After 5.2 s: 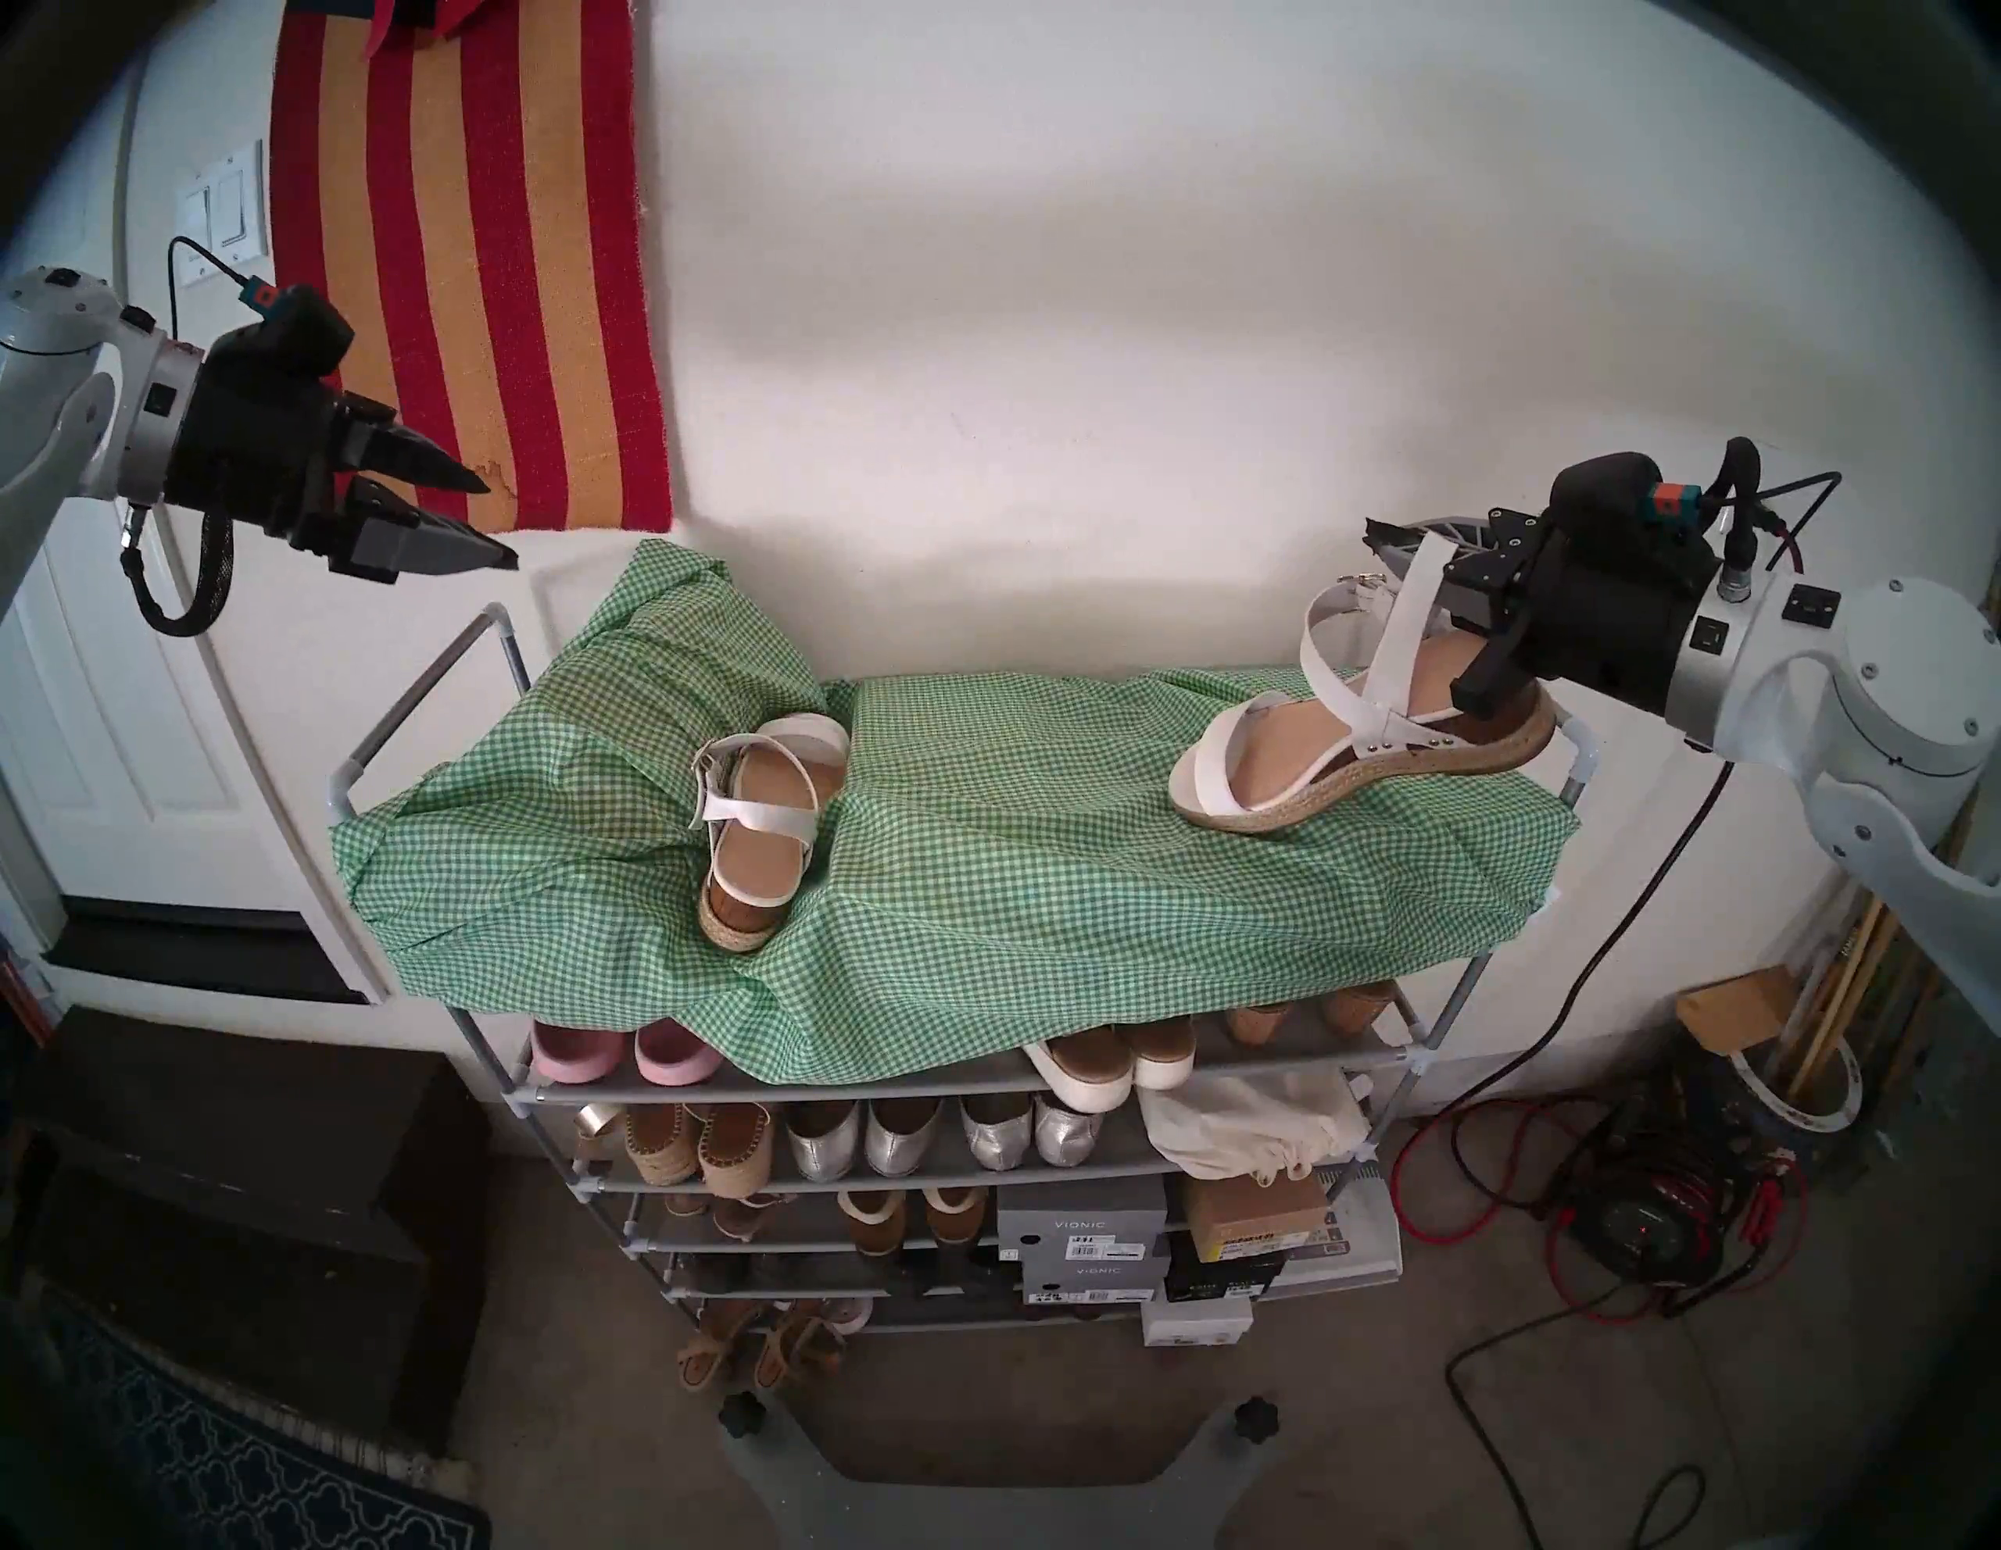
white strappy wedge sandal: (1360, 719) (1357, 699) (1355, 680) (1348, 664) (1341, 663) (1339, 666) (1340, 666) (1335, 669) (1330, 671) (1325, 684) (1315, 696)
robot's left gripper: (470, 480)/(500, 546) (482, 471)/(526, 517) (499, 455)/(552, 490) (506, 435)/(563, 463) (507, 408)/(567, 427) (508, 387)/(571, 401) (505, 365)/(572, 372) (497, 346)/(566, 346) (483, 329)/(554, 321) (469, 321)/(541, 305) (454, 317)/(528, 295)
robot's right gripper: (1383, 538)/(1380, 542) (1382, 519)/(1379, 523) (1390, 489)/(1387, 492) (1391, 464)/(1387, 468) (1386, 456)/(1383, 460) (1383, 470)/(1380, 473) (1389, 469)/(1386, 472) (1382, 474)/(1379, 477) (1376, 475)/(1373, 478) (1369, 493)/(1366, 496) (1353, 499)/(1350, 502)

